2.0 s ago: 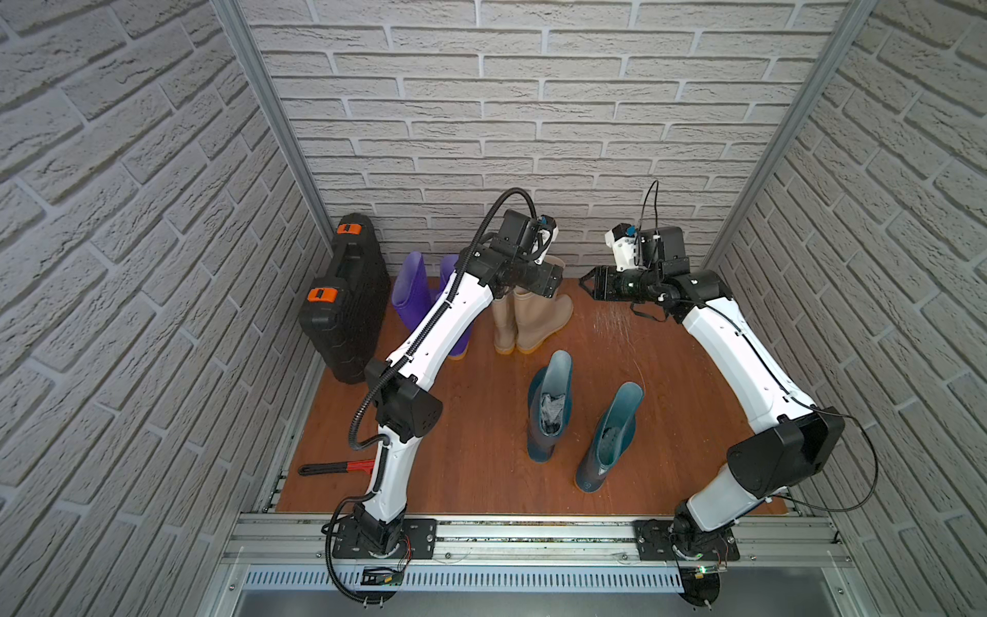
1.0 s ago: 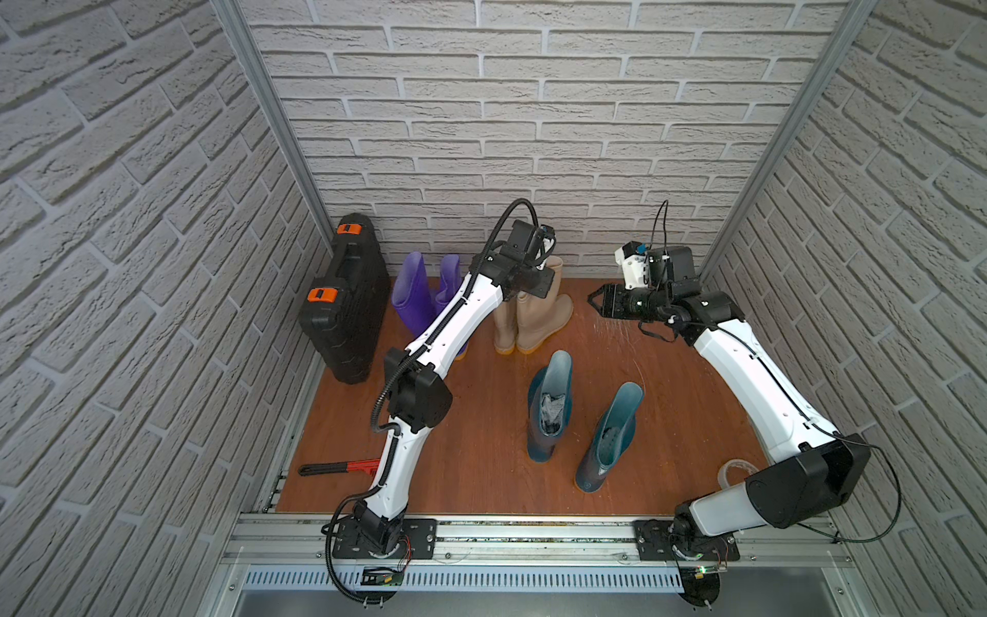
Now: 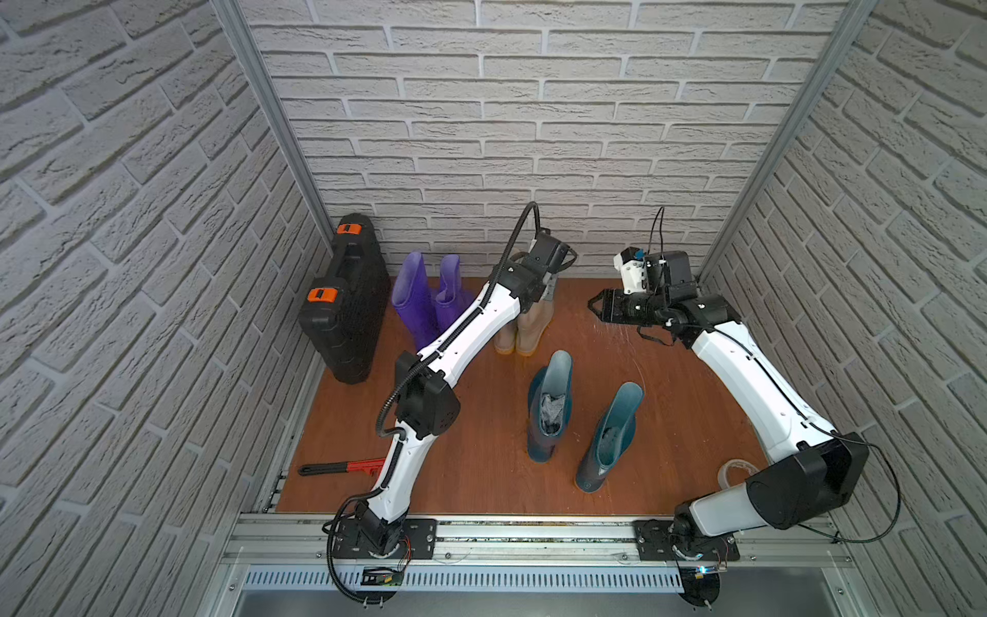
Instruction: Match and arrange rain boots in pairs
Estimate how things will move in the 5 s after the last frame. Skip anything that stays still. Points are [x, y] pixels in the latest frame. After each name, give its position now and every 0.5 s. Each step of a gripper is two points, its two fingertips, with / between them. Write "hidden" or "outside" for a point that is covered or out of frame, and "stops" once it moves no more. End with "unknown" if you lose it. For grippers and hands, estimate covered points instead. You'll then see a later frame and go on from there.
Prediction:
teal rain boot: [549, 406] [549, 406] [549, 406] [549, 406] [553, 403] [559, 397] [565, 381] [576, 343] [589, 316] [593, 313] [598, 312]
robot's left gripper: [532, 277]/[533, 278] [526, 262]/[548, 265] [526, 310]/[559, 319] [537, 365]/[572, 379] [548, 380]/[570, 390] [563, 384]/[564, 385] [569, 343]/[571, 344] [591, 305]/[592, 306] [595, 283]/[596, 283] [603, 279]/[607, 280] [601, 272]/[618, 277]
robot's right gripper: [589, 304]/[605, 305] [592, 307]/[609, 309] [599, 320]/[622, 322] [605, 327]/[630, 329] stops

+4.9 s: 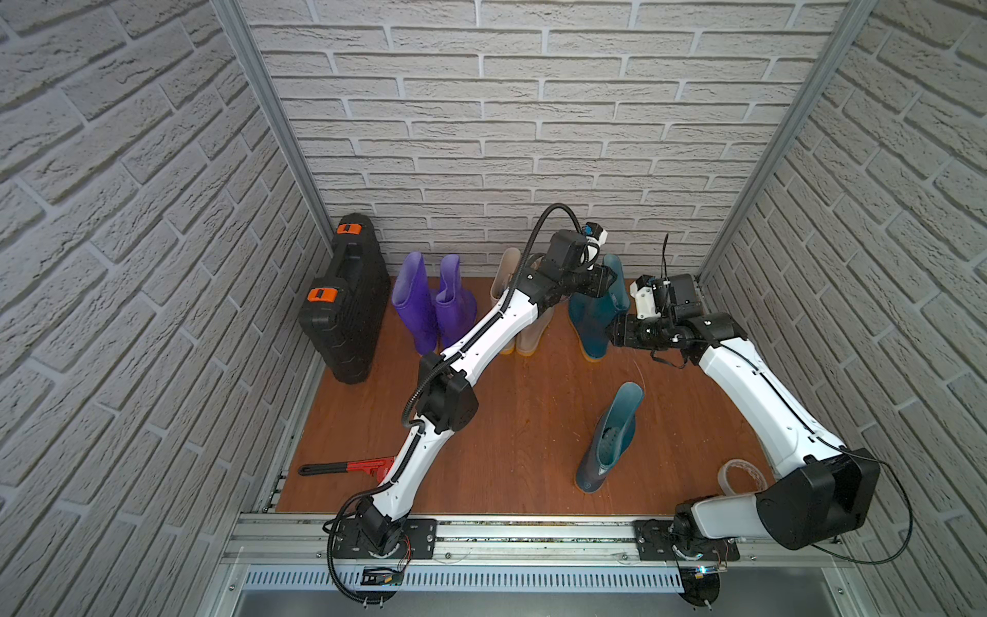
teal rain boot: [611, 437] [611, 437] [611, 437] [611, 437] [611, 437] [609, 438] [619, 421] [625, 408] [629, 387] [625, 355] [625, 332]
robot's left gripper: [601, 272]/[617, 277] [583, 269]/[602, 275] [556, 345]/[574, 357] [585, 381]/[600, 394] [602, 402]/[614, 416] [604, 411]/[617, 425] [585, 395]/[598, 410] [513, 355]/[531, 367] [483, 357]/[503, 367] [470, 357]/[491, 366] [469, 353]/[489, 362]
robot's right gripper: [607, 331]/[631, 334] [630, 336]/[660, 338] [651, 392]/[683, 397] [636, 412]/[666, 418] [612, 404]/[642, 408] [610, 408]/[627, 409] [630, 400]/[632, 400] [633, 377]/[636, 377] [638, 356]/[640, 356] [634, 321]/[636, 321] [634, 297]/[636, 297]

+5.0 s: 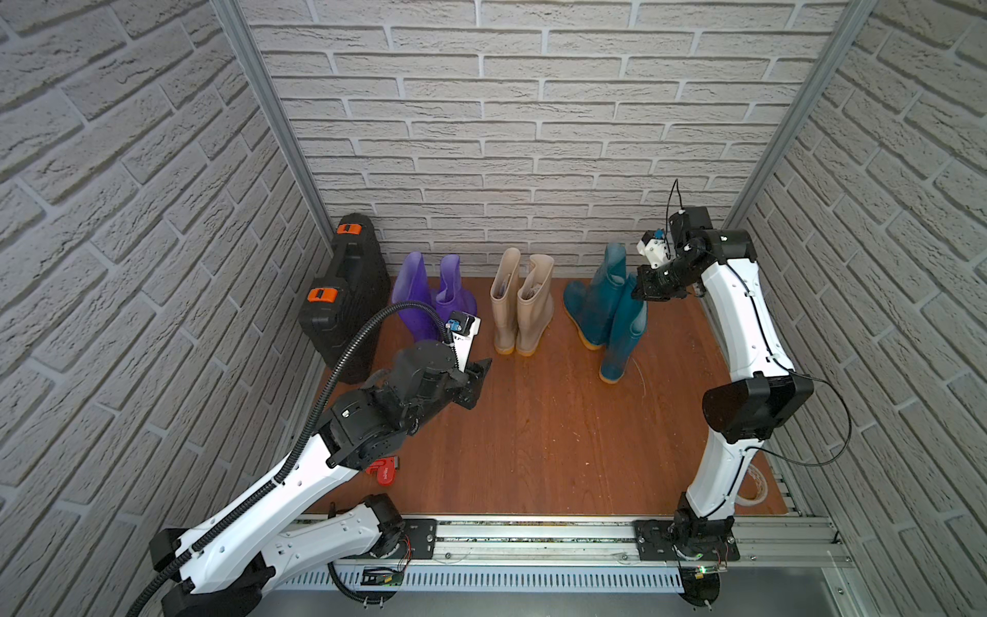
robot's right gripper: [634, 296]/[636, 296] [647, 304]/[649, 304] [651, 294]/[653, 294] [639, 280]/[640, 280] [632, 277]/[648, 277] [624, 263]/[647, 261] [601, 273]/[626, 270] [600, 278]/[615, 275] [602, 282]/[606, 282] [604, 284]/[605, 284] [617, 290]/[618, 290]

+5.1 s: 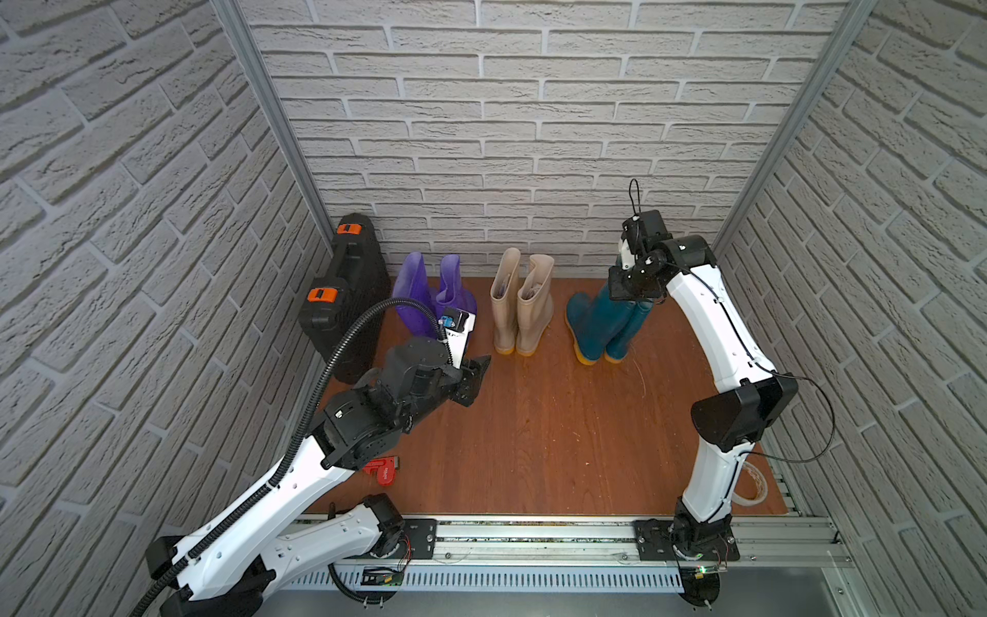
robot's right gripper: [619, 292]/[620, 292] [610, 302]/[612, 302] [594, 301]/[597, 301] [589, 293]/[604, 293] [610, 275]/[632, 275] [623, 281]/[652, 281] [626, 289]/[650, 290] [629, 293]/[631, 293] [622, 300]/[624, 300] [618, 304]/[620, 304] [617, 296]/[633, 298]

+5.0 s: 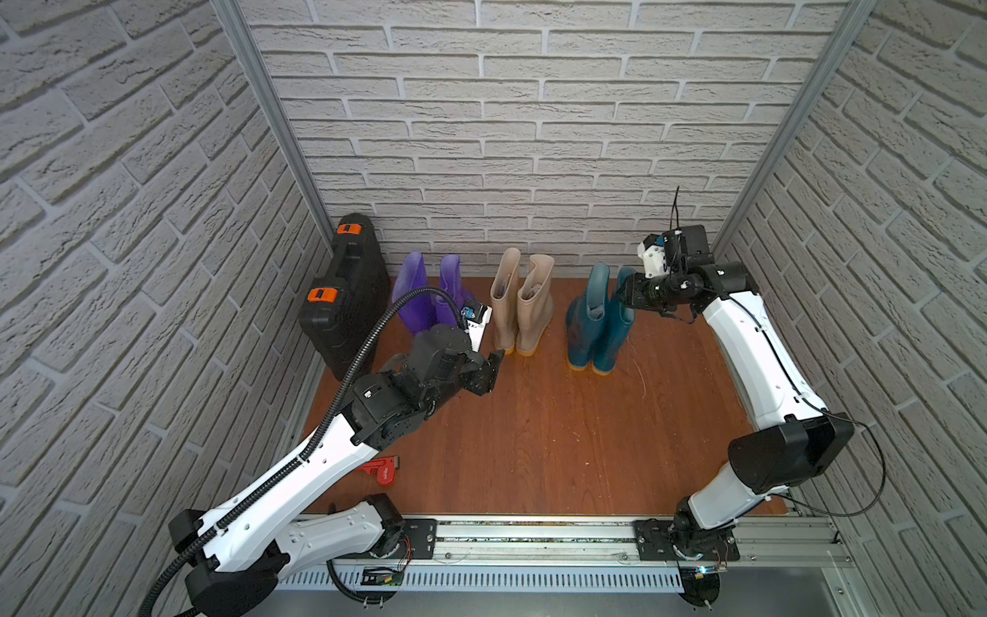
robot's left gripper: [472, 341]/[502, 353] [454, 297]/[499, 318] [430, 298]/[477, 313] [392, 354]/[437, 357] [368, 376]/[408, 370] [374, 368]/[411, 365] stops
robot's right gripper: [617, 296]/[633, 298] [626, 304]/[661, 305] [644, 327]/[688, 327] [644, 349]/[688, 350] [633, 357]/[674, 357] [628, 357]/[665, 355] [615, 362]/[649, 358] stops

